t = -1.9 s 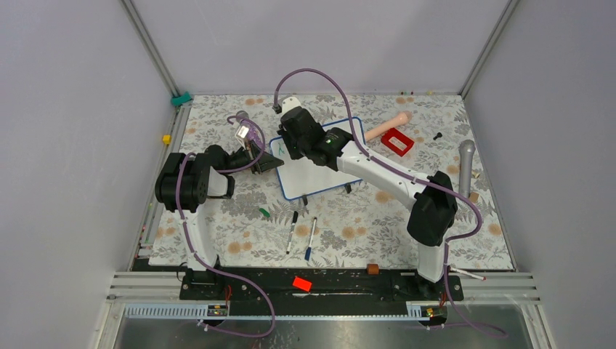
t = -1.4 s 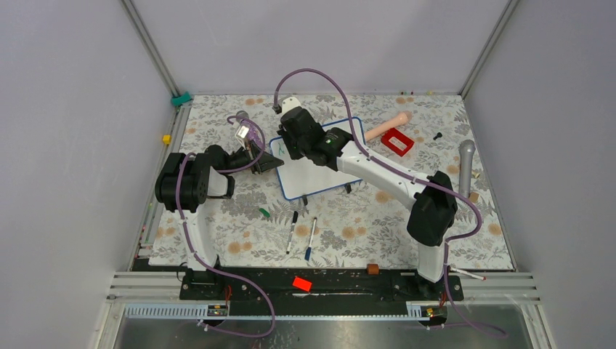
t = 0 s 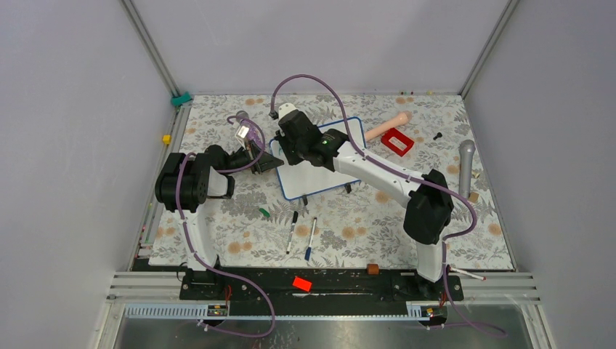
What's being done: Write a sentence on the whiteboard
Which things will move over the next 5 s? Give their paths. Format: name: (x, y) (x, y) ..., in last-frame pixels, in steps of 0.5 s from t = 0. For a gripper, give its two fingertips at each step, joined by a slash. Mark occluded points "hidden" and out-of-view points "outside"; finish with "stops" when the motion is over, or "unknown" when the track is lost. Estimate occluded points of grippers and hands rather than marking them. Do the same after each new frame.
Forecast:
robot's right gripper: (288, 154)/(290, 153) (293, 152)/(295, 151) (297, 150)/(298, 149) (298, 152)/(300, 151) (298, 152)/(300, 151) (298, 152)/(300, 151) (300, 151)/(302, 150) (298, 148)/(300, 147) (297, 149)/(298, 148) (299, 153)/(301, 152) (300, 153)/(302, 152)

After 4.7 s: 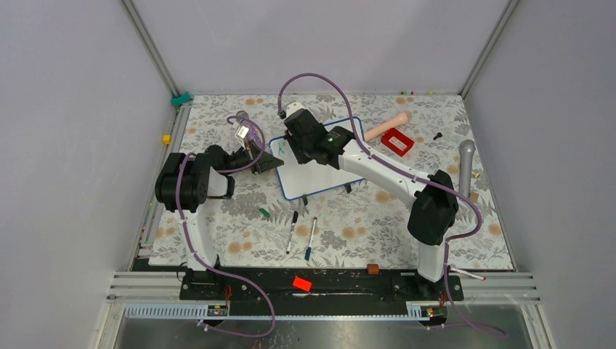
green marker: (295, 146) (298, 147) (304, 143) (303, 143) (303, 142) (303, 139) (302, 139) (303, 141) (304, 141) (308, 140) (319, 137)
robot's right gripper: (300, 153)/(302, 152) (303, 154)/(305, 153) (307, 149)/(308, 148) (306, 148)/(308, 147) (306, 148)/(308, 147) (307, 145)/(309, 144) (305, 145)/(307, 144) (306, 149)/(307, 148) (307, 149)/(309, 149) (312, 150)/(314, 149) (319, 142)/(321, 141)

